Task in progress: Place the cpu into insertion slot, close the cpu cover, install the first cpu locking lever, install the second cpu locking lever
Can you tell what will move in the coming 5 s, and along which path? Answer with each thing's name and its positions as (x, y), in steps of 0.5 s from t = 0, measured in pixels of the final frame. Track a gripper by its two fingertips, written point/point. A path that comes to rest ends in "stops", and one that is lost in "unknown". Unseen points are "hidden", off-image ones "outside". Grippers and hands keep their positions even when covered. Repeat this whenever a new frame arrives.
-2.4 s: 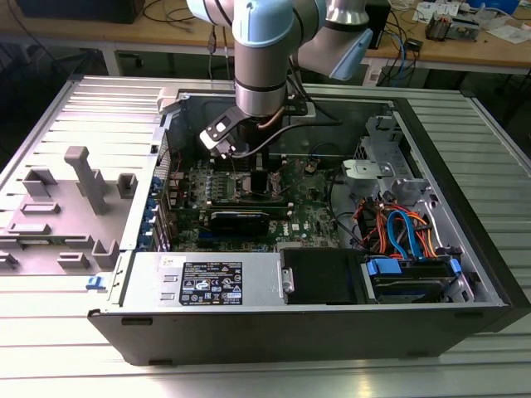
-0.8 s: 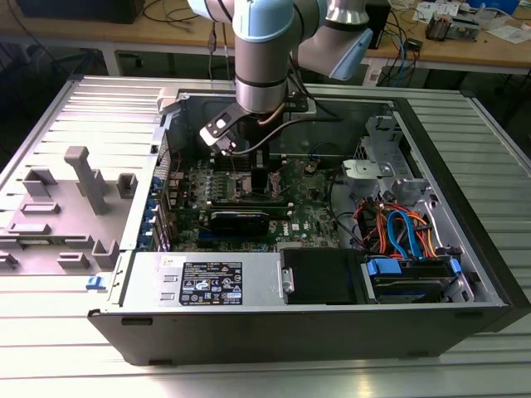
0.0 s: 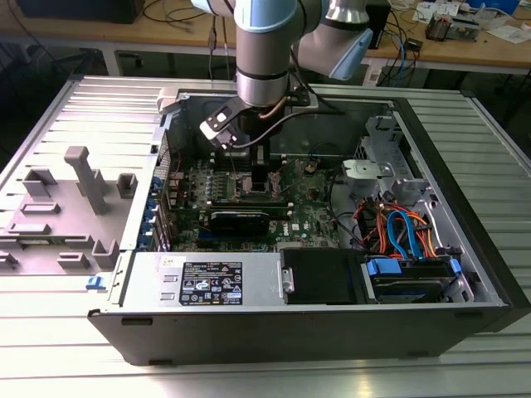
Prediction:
gripper: (258, 189)/(258, 173) (258, 184)/(258, 175) (258, 180)/(258, 180) (258, 180)/(258, 180) (258, 180)/(258, 180) (258, 180)/(258, 180) (258, 177)/(258, 177) (258, 175)/(258, 175) stops

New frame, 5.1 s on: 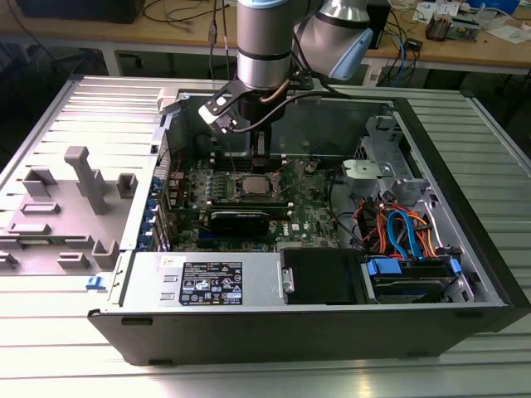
gripper: (259, 172)/(259, 172) (259, 172)/(259, 171) (259, 169)/(259, 169) (259, 165)/(259, 165) (259, 162)/(259, 161) (260, 159)/(260, 159) stops

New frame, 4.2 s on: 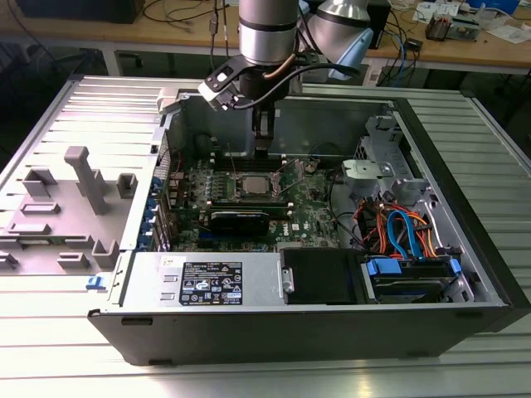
gripper: (261, 157)/(261, 157) (262, 157)/(262, 157) (263, 157)/(263, 157) (265, 157)/(265, 157) (266, 157)/(266, 157) (267, 157)/(267, 157) (269, 157)/(269, 157) (270, 157)/(270, 157) stops

